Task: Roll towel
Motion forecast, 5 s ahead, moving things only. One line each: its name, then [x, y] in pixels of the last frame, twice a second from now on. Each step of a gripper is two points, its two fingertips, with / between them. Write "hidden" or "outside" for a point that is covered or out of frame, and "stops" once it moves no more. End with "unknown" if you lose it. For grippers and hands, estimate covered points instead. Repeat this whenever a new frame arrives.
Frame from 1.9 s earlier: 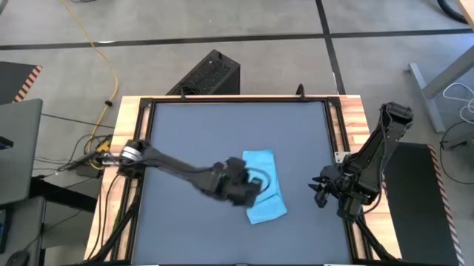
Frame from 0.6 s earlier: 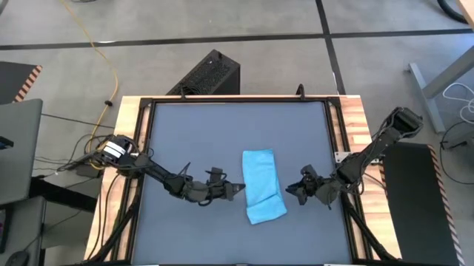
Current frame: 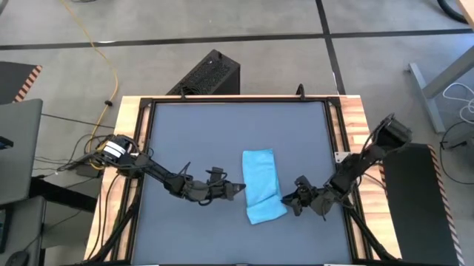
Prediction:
light blue towel: [262, 185] [261, 186] [261, 187] [263, 190] [265, 194] [267, 194] [268, 194] [269, 192] [269, 190] stops
robot's right gripper: [281, 201]/[283, 198] [274, 208]/[276, 204] [274, 206]/[275, 206] [281, 217]/[281, 216] [284, 220]/[284, 220] [286, 219]/[287, 217] [296, 224]/[297, 223] [293, 222]/[295, 218] [292, 201]/[298, 193] [297, 213]/[301, 206] [302, 198]/[308, 191]

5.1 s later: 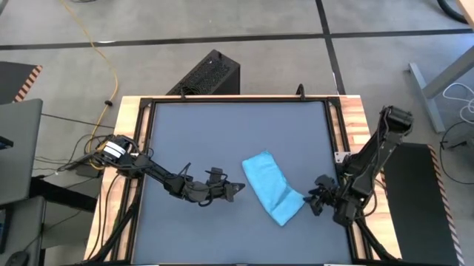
light blue towel: [271, 188] [271, 188] [271, 188] [271, 188] [257, 181] [247, 175] stops
robot's left gripper: [245, 184]/[245, 184] [244, 183]/[245, 183] [246, 180]/[247, 181] [246, 185]/[246, 185] [245, 189]/[245, 190] [243, 192]/[243, 192] [239, 188]/[239, 188] [237, 183]/[237, 183] [234, 179]/[234, 180] [232, 171]/[232, 172] [231, 173]/[231, 174]
robot's right gripper: [302, 199]/[308, 192] [300, 187]/[305, 180] [285, 179]/[285, 179] [268, 184]/[268, 184] [252, 181]/[252, 181] [239, 168]/[240, 168] [254, 164]/[255, 163] [279, 176]/[280, 175] [285, 189]/[285, 188] [270, 189]/[270, 188] [276, 191]/[276, 190]

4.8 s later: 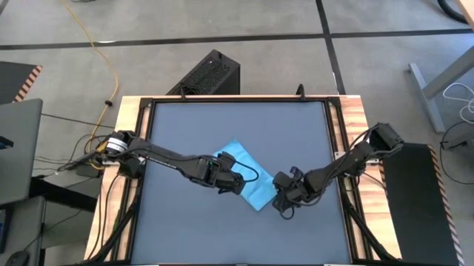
light blue towel: [247, 175] [247, 175] [247, 175] [247, 174] [249, 170] [256, 165] stops
robot's left gripper: [232, 172]/[232, 173] [228, 173]/[229, 174] [221, 168]/[222, 168] [222, 161]/[223, 161] [227, 148]/[227, 149] [248, 143]/[248, 143] [255, 138]/[255, 138] [269, 152]/[269, 153] [268, 169]/[268, 170] [238, 182]/[238, 182] [234, 185]/[234, 185]
robot's right gripper: [275, 189]/[276, 188] [272, 193]/[272, 192] [273, 190]/[274, 189] [279, 183]/[279, 182] [280, 182]/[281, 182] [283, 181]/[284, 180] [287, 178]/[287, 177] [291, 175]/[292, 174] [310, 170]/[311, 169] [308, 175]/[308, 174] [291, 171]/[291, 171]

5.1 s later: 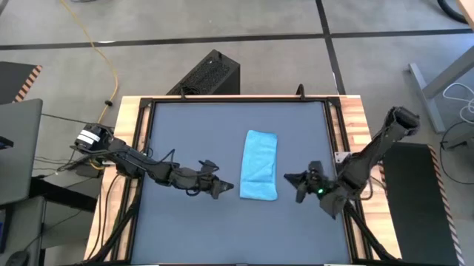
robot's left gripper: [234, 186]/[234, 187] [231, 196]/[231, 197] [232, 189]/[232, 189] [227, 195]/[227, 196] [224, 196]/[224, 196] [238, 194]/[237, 195] [240, 203]/[240, 204] [235, 204]/[235, 205] [232, 199]/[230, 206] [241, 201]/[234, 207] [248, 193]/[243, 200]
robot's right gripper: [285, 175]/[286, 174] [261, 206]/[264, 203] [270, 211]/[276, 201] [274, 204]/[278, 191] [271, 204]/[273, 189] [272, 205]/[274, 191] [272, 203]/[274, 189] [271, 202]/[274, 188] [271, 202]/[273, 189] [270, 200]/[273, 186] [266, 200]/[270, 186]

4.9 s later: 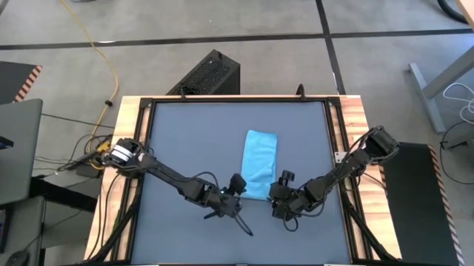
robot's left gripper: [247, 191]/[241, 198] [251, 186]/[246, 194] [250, 188]/[246, 197] [249, 188]/[245, 197] [245, 188]/[243, 198] [245, 194]/[245, 195] [239, 199]/[239, 199] [240, 204]/[240, 204] [239, 203]/[239, 203] stops
robot's right gripper: [267, 198]/[270, 185] [269, 206]/[272, 192] [269, 202]/[272, 188] [270, 202]/[272, 189] [272, 201]/[274, 195] [273, 200]/[274, 198] [274, 202]/[275, 202] [276, 206]/[276, 206] [274, 202]/[274, 202] [273, 201]/[274, 200] [270, 200]/[274, 192]

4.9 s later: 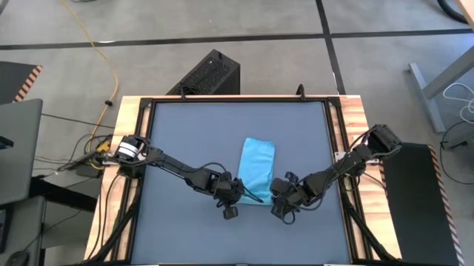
robot's left gripper: [237, 201]/[237, 201] [238, 199]/[238, 199] [241, 200]/[241, 200] [241, 203]/[241, 203] [244, 202]/[244, 202] [243, 201]/[243, 201] [239, 197]/[240, 201] [246, 189]/[244, 202] [255, 194]/[251, 205] [249, 193]/[245, 204] [247, 190]/[244, 202]
robot's right gripper: [271, 200]/[274, 193] [269, 200]/[271, 191] [264, 210]/[264, 203] [264, 202]/[265, 196] [266, 201]/[266, 195] stops

